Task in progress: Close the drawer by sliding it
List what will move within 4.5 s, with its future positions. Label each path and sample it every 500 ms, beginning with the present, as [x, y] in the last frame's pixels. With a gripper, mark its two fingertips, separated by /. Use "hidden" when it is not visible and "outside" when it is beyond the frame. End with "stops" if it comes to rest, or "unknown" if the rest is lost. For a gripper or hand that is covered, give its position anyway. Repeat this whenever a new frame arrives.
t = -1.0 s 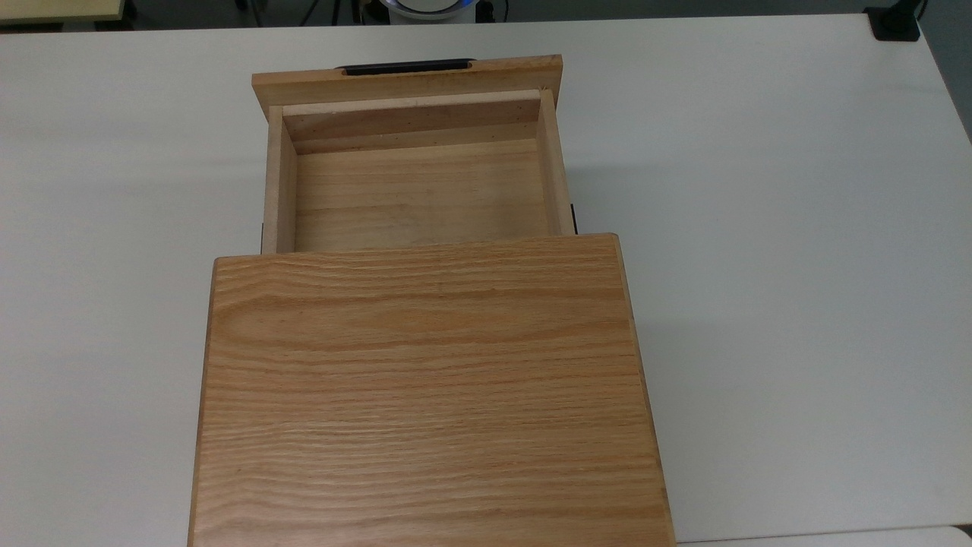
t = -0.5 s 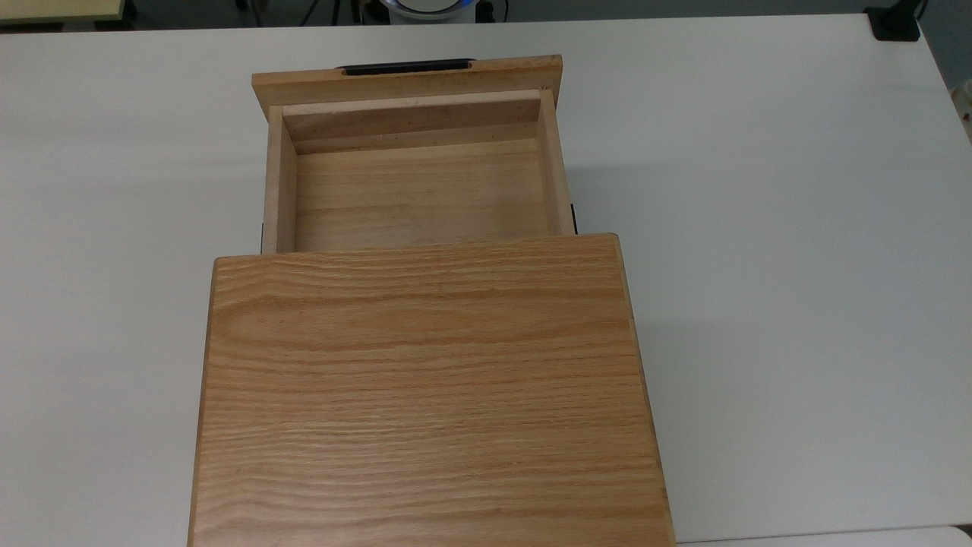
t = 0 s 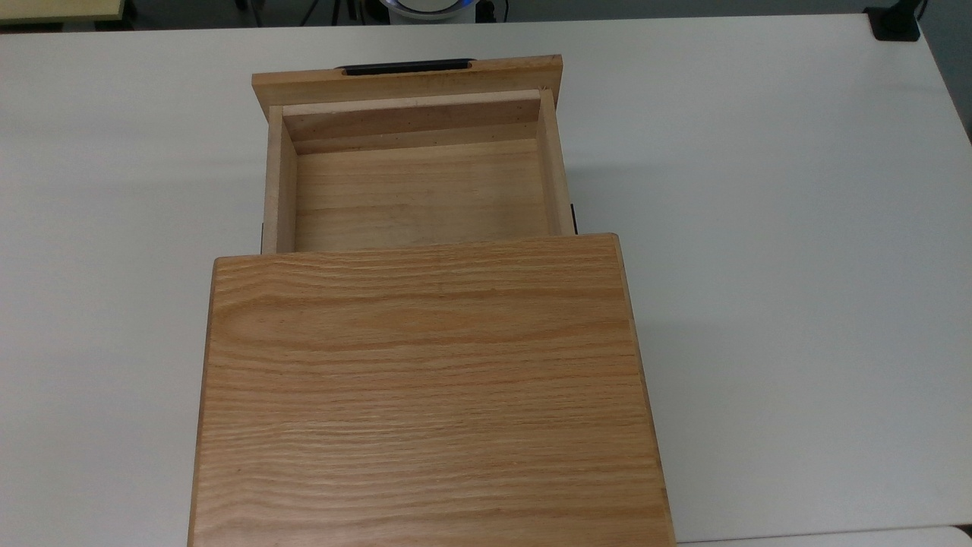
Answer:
wooden drawer with black handle: [416, 188] [416, 188] [416, 188] [416, 188] [416, 188] [417, 212] [419, 269] [424, 348] [425, 386] [425, 387]
gripper: [268, 10]/[354, 20] [269, 10]/[354, 19] [293, 20]/[346, 25] [329, 21]/[340, 21] [389, 27]/[394, 27] [423, 82]/[427, 82] [430, 154]/[431, 154] [432, 228]/[432, 228] [428, 269]/[429, 269] [373, 154]/[392, 154]

